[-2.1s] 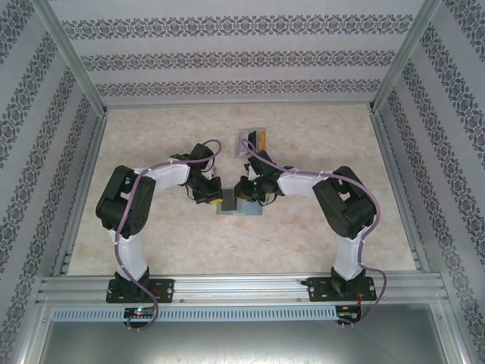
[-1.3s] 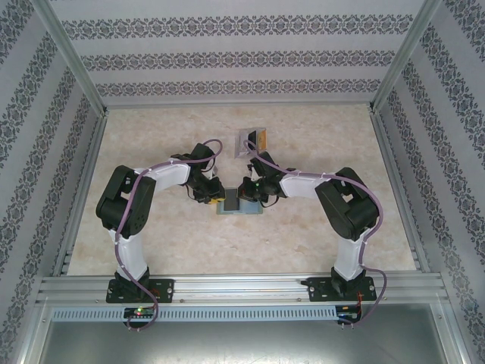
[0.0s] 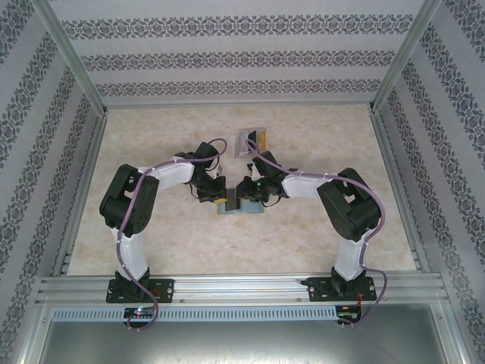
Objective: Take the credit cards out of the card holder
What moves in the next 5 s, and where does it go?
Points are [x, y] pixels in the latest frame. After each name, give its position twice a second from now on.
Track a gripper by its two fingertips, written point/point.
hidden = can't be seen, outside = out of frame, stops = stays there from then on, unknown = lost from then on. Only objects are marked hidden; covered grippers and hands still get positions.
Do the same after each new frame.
black credit card: [233, 199] [239, 193] [246, 187] [244, 172] [241, 158] [242, 152] [241, 148] [247, 145] [256, 139] stops
robot's left gripper: [226, 199]/[226, 199] [224, 199]/[226, 198] [220, 193]/[228, 190] [229, 169]/[241, 159] [237, 154]/[241, 150] [236, 148]/[236, 148] [234, 144]/[234, 143] [218, 158]/[227, 141] [214, 173]/[226, 154] [212, 176]/[226, 159] [211, 179]/[225, 162]
robot's right gripper: [236, 195]/[239, 196] [241, 194]/[242, 194] [251, 181]/[251, 181] [246, 164]/[247, 164] [248, 154]/[248, 154] [246, 149]/[248, 154] [244, 151]/[244, 151] [257, 146]/[257, 146] [261, 140]/[261, 140] stops

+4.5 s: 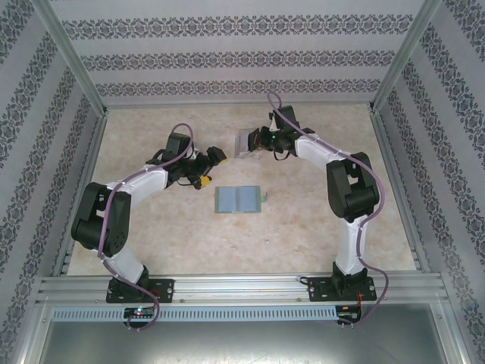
robot's left gripper: [212, 176]/[226, 159] [211, 179]/[225, 161] [206, 182]/[222, 165] [192, 182]/[209, 166] [189, 185]/[206, 169] [196, 187]/[208, 176] [217, 190]/[222, 186] [219, 196]/[224, 193] [218, 197]/[224, 194] [219, 197]/[222, 195] [228, 194]/[228, 194]
robot's right gripper: [258, 141]/[258, 141] [258, 140]/[258, 140] [253, 138]/[261, 140] [230, 184]/[245, 183] [229, 202]/[243, 199] [235, 202]/[247, 200] [238, 201]/[247, 200] stops

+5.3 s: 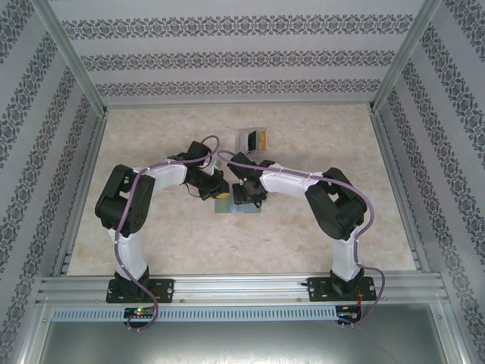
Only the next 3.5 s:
robot's left gripper: [230, 193]/[231, 193] [223, 192]/[230, 188] [181, 164]/[206, 156] [137, 175]/[165, 166] [119, 183]/[147, 174] [130, 178]/[157, 174] [141, 171]/[167, 170] [143, 172]/[168, 171]
robot's right gripper: [239, 200]/[247, 199] [237, 190]/[249, 189] [269, 154]/[290, 157] [323, 151]/[352, 160] [331, 164]/[358, 172] [323, 163]/[350, 167] [318, 163]/[344, 164] [317, 163]/[343, 164]

